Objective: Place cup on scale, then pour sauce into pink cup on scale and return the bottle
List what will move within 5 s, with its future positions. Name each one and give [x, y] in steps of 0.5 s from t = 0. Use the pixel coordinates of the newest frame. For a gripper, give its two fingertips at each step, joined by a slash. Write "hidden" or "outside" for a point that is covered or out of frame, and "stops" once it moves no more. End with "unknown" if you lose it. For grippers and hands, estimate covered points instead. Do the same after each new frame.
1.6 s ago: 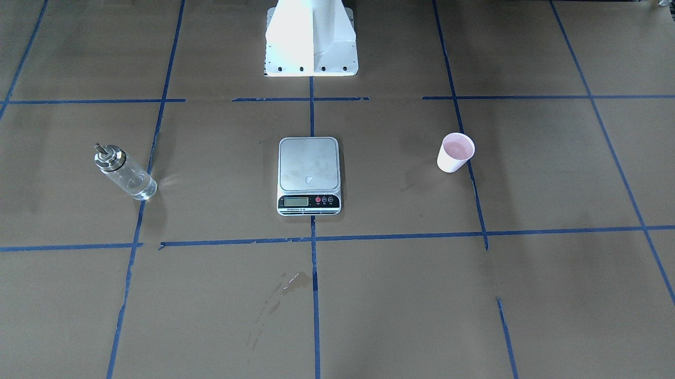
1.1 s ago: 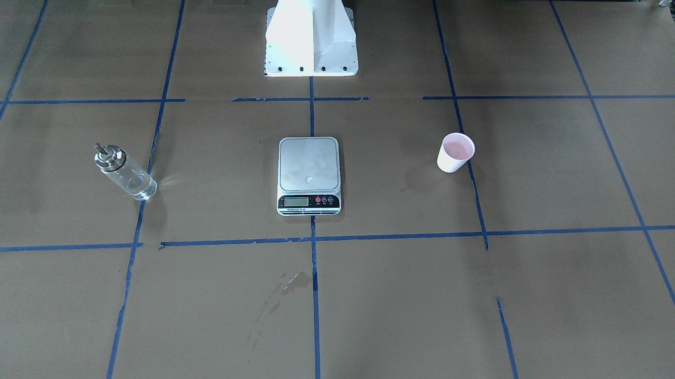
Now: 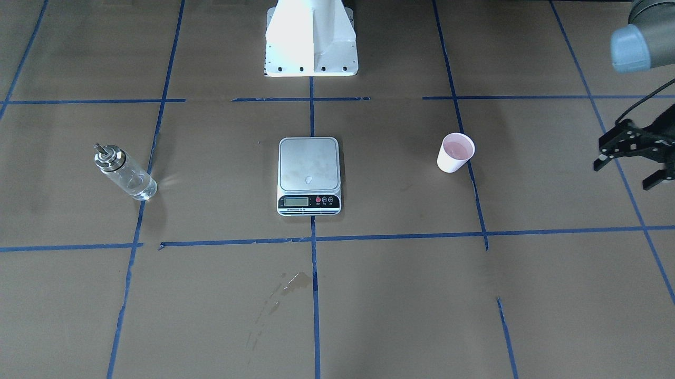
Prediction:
pink cup: [456, 153] [456, 153] [456, 153] [456, 153] [456, 153] [456, 153] [455, 151] [453, 147] [417, 147] [356, 151] [301, 154]
robot's left gripper: [651, 187]/[604, 169] [575, 188]/[533, 174] [546, 177]/[506, 170] [503, 153]/[468, 152] [490, 148]/[457, 150] [489, 149]/[456, 152] [478, 152]/[462, 154] [470, 149]/[469, 149] [443, 142]/[442, 142] [346, 143]/[345, 143] [313, 147]/[312, 148]

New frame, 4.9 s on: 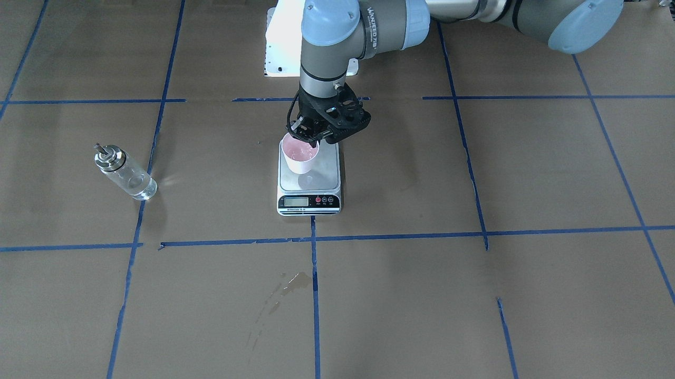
robot's left gripper: [313, 147]/[312, 148] [316, 149]/[315, 150] [320, 149]/[319, 150] [332, 143]/[312, 150] [338, 121]/[300, 130] [356, 119]/[316, 128] [408, 122]/[365, 128] [489, 138]/[441, 139] [593, 154]/[541, 147] [668, 171]/[611, 158] outside/[627, 164]
robot's right gripper: outside outside outside outside outside [41, 81]/outside [127, 88]/[85, 88] [151, 112]/[110, 112] [140, 139]/[98, 137] [136, 153]/[93, 150] [153, 163]/[111, 159]

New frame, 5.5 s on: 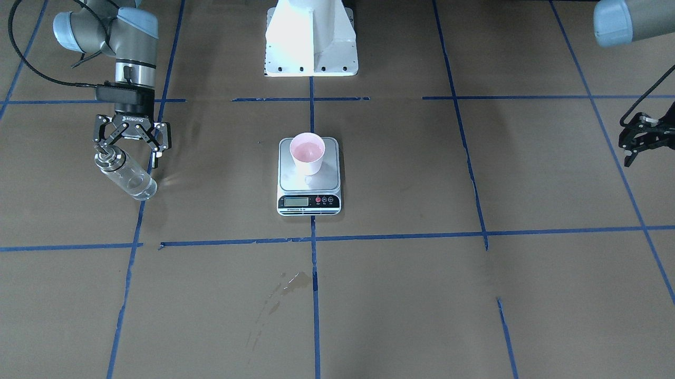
clear bottle with metal spout: [127, 174] [124, 174] [125, 175] [132, 174] [152, 166] [170, 161] [187, 157] [212, 150] [224, 145] stops
robot's left gripper: outside/[633, 165] outside/[640, 166] outside/[642, 165] outside/[641, 166] outside/[662, 160] outside outside outside outside stops
robot's right gripper: [154, 168]/[112, 164] [145, 179]/[104, 173] [147, 183]/[108, 178] [145, 187]/[114, 184] [169, 177]/[136, 176] [190, 171]/[156, 171] [202, 166]/[173, 166] [223, 158]/[204, 155] [228, 156]/[217, 152] [222, 152]/[220, 147] [217, 151]/[220, 143]

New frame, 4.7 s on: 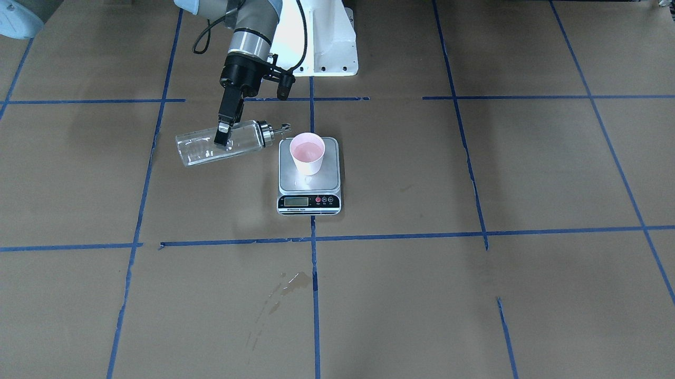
clear bottle with metal spout: [225, 142] [226, 141] [228, 140] [230, 139] [228, 140] [227, 141] [224, 141] [216, 137] [191, 147] [165, 157] [148, 165]
robot's right gripper: [220, 151]/[220, 144] [218, 152]/[222, 144] [218, 150]/[229, 143] [223, 149]/[233, 141] [223, 152]/[225, 143] [230, 156]/[219, 147] [233, 150]/[211, 145] [230, 145]/[202, 145] [214, 147]/[183, 152] [182, 167]/[149, 172] [168, 171]/[137, 176]

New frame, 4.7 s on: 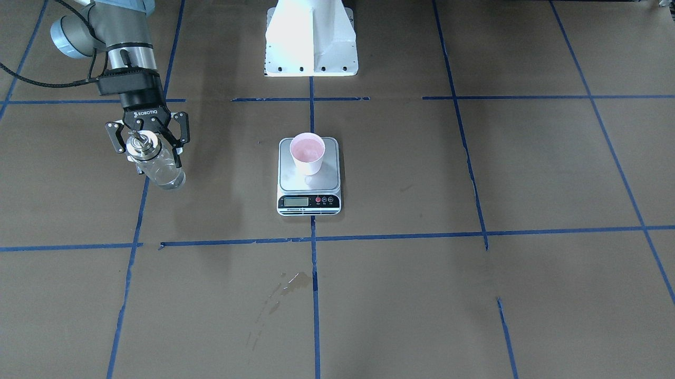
clear bottle with metal spout: [156, 160] [144, 167] [132, 175] [121, 182] stops
robot's right gripper: [178, 168]/[145, 174] [162, 176]/[131, 181] [146, 187]/[116, 191] [140, 189]/[110, 193] [143, 188]/[114, 192] [149, 183]/[107, 189] [142, 178]/[101, 184] [148, 165]/[108, 172] [151, 140]/[110, 143] [157, 98]/[115, 98] [143, 85]/[96, 82]

